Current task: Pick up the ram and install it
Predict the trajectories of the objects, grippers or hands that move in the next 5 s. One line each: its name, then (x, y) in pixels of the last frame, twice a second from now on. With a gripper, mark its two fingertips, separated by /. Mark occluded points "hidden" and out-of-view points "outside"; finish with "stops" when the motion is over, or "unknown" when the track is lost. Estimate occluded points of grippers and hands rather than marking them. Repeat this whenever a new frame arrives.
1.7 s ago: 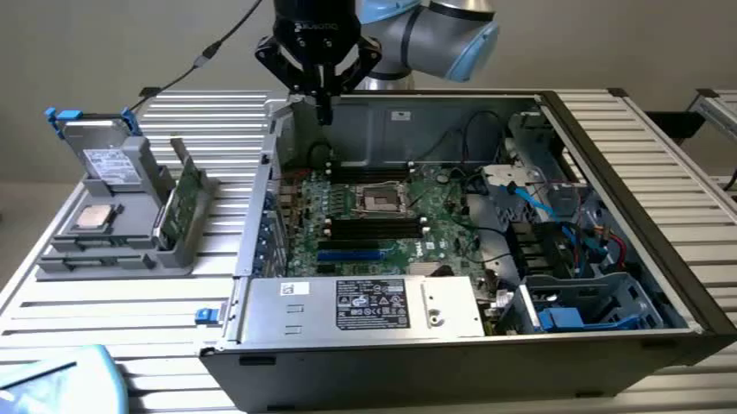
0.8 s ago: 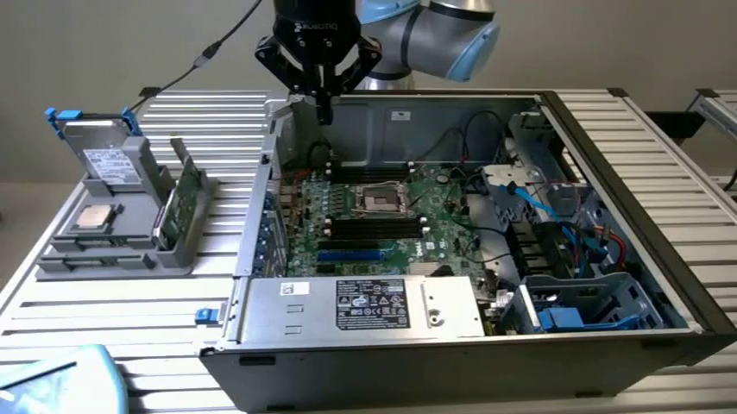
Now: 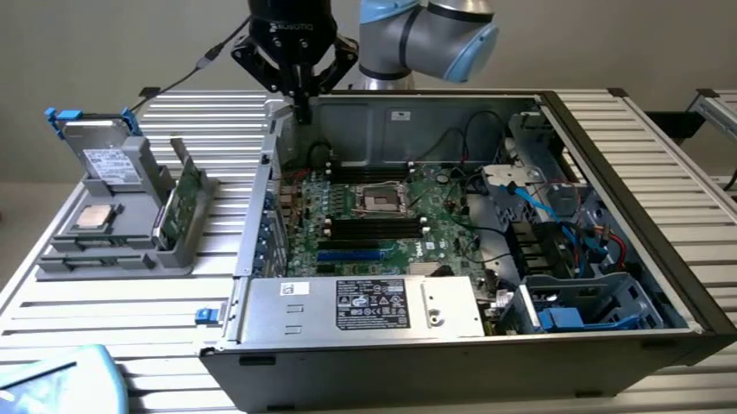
gripper: (306, 118)/(305, 118) (286, 119)/(286, 119) (267, 121)/(266, 121) (247, 123)/(247, 123) (228, 126)/(228, 126) (209, 128)/(209, 128) (190, 131)/(190, 131) (171, 133)/(170, 133) (152, 135)/(151, 135) (133, 138)/(132, 138) (114, 142)/(114, 142)

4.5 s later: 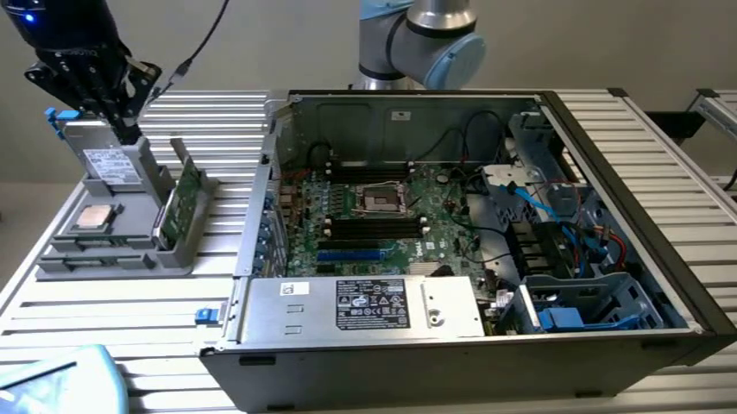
gripper: (133, 138)/(132, 138) (114, 142)/(114, 142) (104, 148)/(104, 148) (95, 155)/(94, 155) (82, 161)/(81, 161) (70, 167)/(69, 166) (63, 170)/(62, 170) stops

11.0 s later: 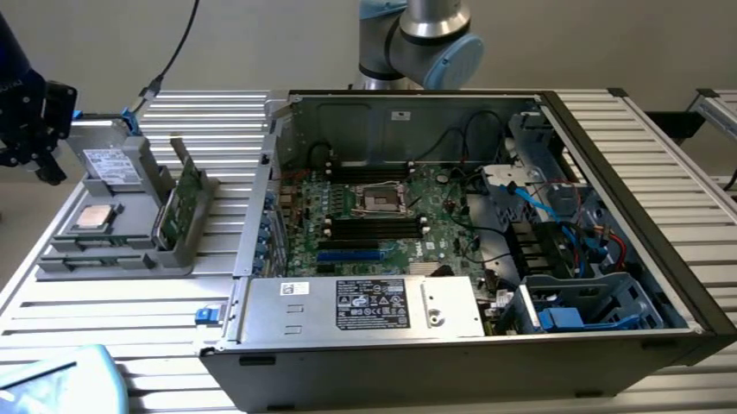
gripper: (55, 178)/(54, 178) (55, 179)/(54, 179) (55, 179)/(55, 180) (55, 180)/(55, 180) (55, 181)/(55, 181) (56, 181)/(55, 181) (58, 179)/(53, 184) (63, 172)/(47, 190) (65, 172)/(46, 194) (67, 177)/(49, 200) (68, 183)/(50, 206)

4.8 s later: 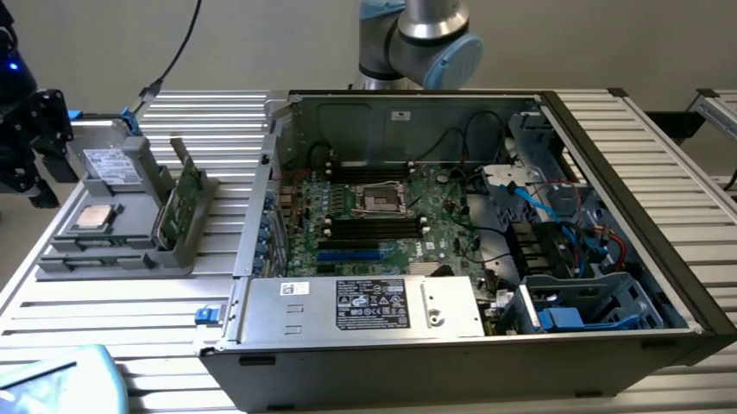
gripper: (67, 181)/(50, 203) (69, 186)/(52, 209) (72, 192)/(55, 214) (75, 197)/(59, 219) (78, 202)/(62, 224) (80, 208)/(66, 228) (82, 214)/(71, 231) (84, 219)/(74, 236) (87, 223)/(77, 240) (90, 227)/(81, 244) (93, 231)/(84, 248)

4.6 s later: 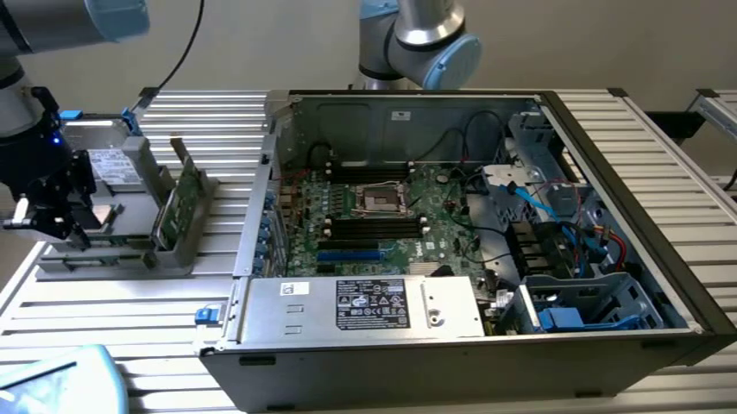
gripper: (91, 228)/(81, 245) (94, 232)/(85, 249) (96, 238)/(87, 255) (97, 244)/(89, 261) (100, 245)/(92, 262) (103, 249)/(96, 266) (105, 253)/(99, 270) stops

